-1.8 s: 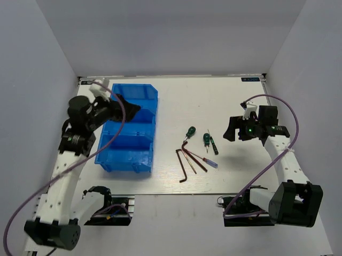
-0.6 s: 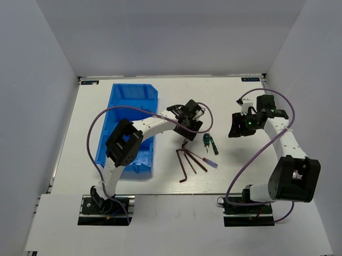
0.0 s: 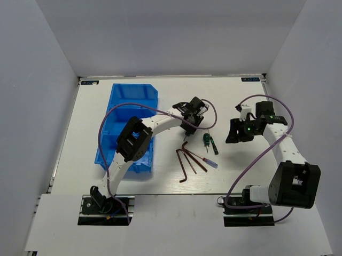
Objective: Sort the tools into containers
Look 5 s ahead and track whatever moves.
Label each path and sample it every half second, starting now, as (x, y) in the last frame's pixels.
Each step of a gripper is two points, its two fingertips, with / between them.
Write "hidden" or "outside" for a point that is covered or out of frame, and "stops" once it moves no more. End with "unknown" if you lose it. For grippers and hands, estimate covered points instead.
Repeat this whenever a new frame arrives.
stubby green screwdriver: (190, 133) (155, 103) (136, 90) (134, 98) hidden hidden hidden hidden hidden (129, 102) (129, 102)
stubby green screwdriver: (206, 141) (206, 141) (206, 141) (206, 141) (206, 141) (199, 131) (176, 107) hidden hidden (126, 100) (126, 100)
thin black-green screwdriver: (213, 143) (213, 143) (213, 143) (213, 143) (215, 143) (220, 142) (221, 141) hidden (220, 141) stops
robot's left gripper: (187, 129)/(192, 132) (152, 92)/(158, 92) (133, 87)/(139, 85) (127, 94)/(139, 91) (138, 102)/(147, 101) (147, 128)/(151, 129) (143, 125)/(150, 125) (139, 128)/(146, 127) (142, 127)/(152, 127) (171, 134)/(174, 135) (180, 141)/(190, 143)
robot's right gripper: (227, 141)/(234, 140) (211, 134)/(220, 131) (205, 132)/(211, 129) (205, 138)/(213, 135) (204, 146)/(211, 143) (203, 141)/(206, 140) (169, 101)/(171, 98) (146, 93)/(148, 90) (142, 96)/(148, 89) (205, 97)/(211, 93) (217, 151)/(226, 146)

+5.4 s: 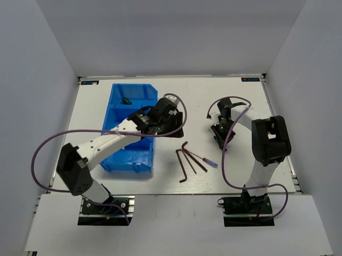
thin black-green screwdriver: (220, 141) (199, 129) hidden hidden hidden hidden hidden hidden hidden hidden hidden
blue-handled screwdriver: (205, 159) (205, 159) (205, 159) (205, 159) (205, 159) (205, 159) (205, 159) (204, 158) (203, 153) hidden hidden
large brown hex key: (193, 158) (193, 158) (193, 158) (193, 158) (193, 158) (193, 158) (193, 158) (193, 160) (191, 165) stops
thin brown hex key: (189, 161) (189, 161) (189, 161) (189, 161) (189, 161) (189, 161) (189, 161) (186, 164) (181, 169) stops
medium brown hex key: (182, 166) (182, 166) (182, 166) (182, 166) (182, 166) (182, 166) (182, 166) (179, 168) (173, 172) stops
robot's left gripper: (171, 134)/(182, 135) (159, 123)/(170, 124) (148, 120)/(158, 120) (161, 124)/(161, 124) (194, 145)/(194, 145) (211, 157)/(214, 162) (205, 155)/(207, 160) (209, 160)/(210, 166) (208, 151)/(209, 153) (181, 110)/(183, 112) (150, 99)/(152, 100)
robot's right gripper: (221, 147)/(222, 146) (182, 123)/(182, 122) (143, 112)/(144, 111) (145, 117)/(147, 115) (215, 115)/(219, 114) (233, 128)/(242, 127) (238, 131)/(245, 131) (239, 131)/(246, 132) (238, 134)/(244, 135) (232, 139)/(232, 139) (221, 143)/(221, 143)

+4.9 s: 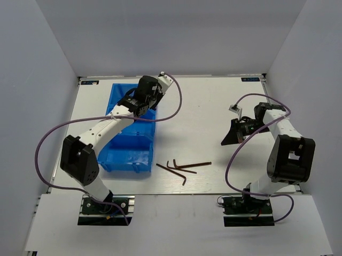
large brown hex key: (191, 165) (191, 165) (191, 165) (191, 165) (189, 164) (184, 159) (180, 152) (149, 150) (130, 158) stops
robot's left gripper: (153, 98)/(155, 99) (141, 104)/(143, 105) (138, 104)/(144, 108) (145, 115)/(153, 118) (139, 122)/(148, 124) (135, 123)/(144, 125) (133, 122)/(142, 124) (126, 114)/(136, 116) (131, 115)/(134, 116) (149, 128)/(153, 130) (146, 132)/(153, 135)
robot's right gripper: (221, 144)/(221, 144) (216, 149)/(218, 145) (208, 152)/(209, 145) (202, 163)/(201, 154) (195, 164)/(194, 157) (189, 159)/(189, 159) (185, 153)/(185, 153) (147, 149)/(146, 149) (137, 151)/(138, 147) (192, 166)/(193, 164) (187, 169)/(188, 165)

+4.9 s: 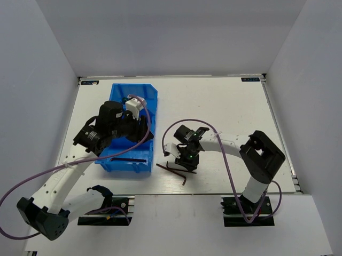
thin brown hex key: (181, 169) (181, 169) (181, 169) (180, 167) (179, 165) (177, 161) (171, 151) (146, 140) hidden (133, 154) (133, 154)
robot's left gripper: (147, 132)/(153, 136) (144, 131)/(151, 134) (144, 131)/(151, 134) (144, 131)/(151, 134) (143, 131)/(150, 134) (143, 131)/(150, 134) (143, 130)/(150, 133) (128, 120)/(136, 122) (135, 126)/(139, 128) (160, 130)/(160, 130) (176, 162)/(178, 168)
robot's right gripper: (189, 170)/(190, 166) (183, 168)/(183, 163) (182, 168)/(182, 164) (184, 172)/(185, 168) (180, 166)/(180, 165) (178, 163)/(178, 163) (174, 154)/(174, 154) (138, 140)/(138, 140) (132, 150)/(134, 146) (183, 118)/(183, 118) (212, 141)/(218, 138)

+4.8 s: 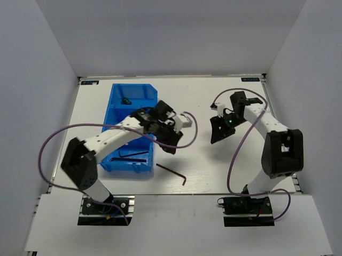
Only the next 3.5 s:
medium brown hex key: (173, 172) (173, 172) (173, 171) (174, 170) (174, 155) (156, 145) (138, 150) (134, 154)
robot's left gripper: (173, 149)/(175, 153) (173, 164)/(175, 171) (174, 168)/(175, 175) (174, 171)/(174, 171) (183, 157)/(183, 157) (155, 134)/(155, 134) (137, 146)/(137, 146) (129, 134)/(144, 143)
robot's right gripper: (211, 142)/(218, 140) (212, 140)/(218, 138) (214, 139)/(219, 137) (215, 140)/(220, 138) (218, 139)/(223, 138) (219, 141)/(224, 140) stops

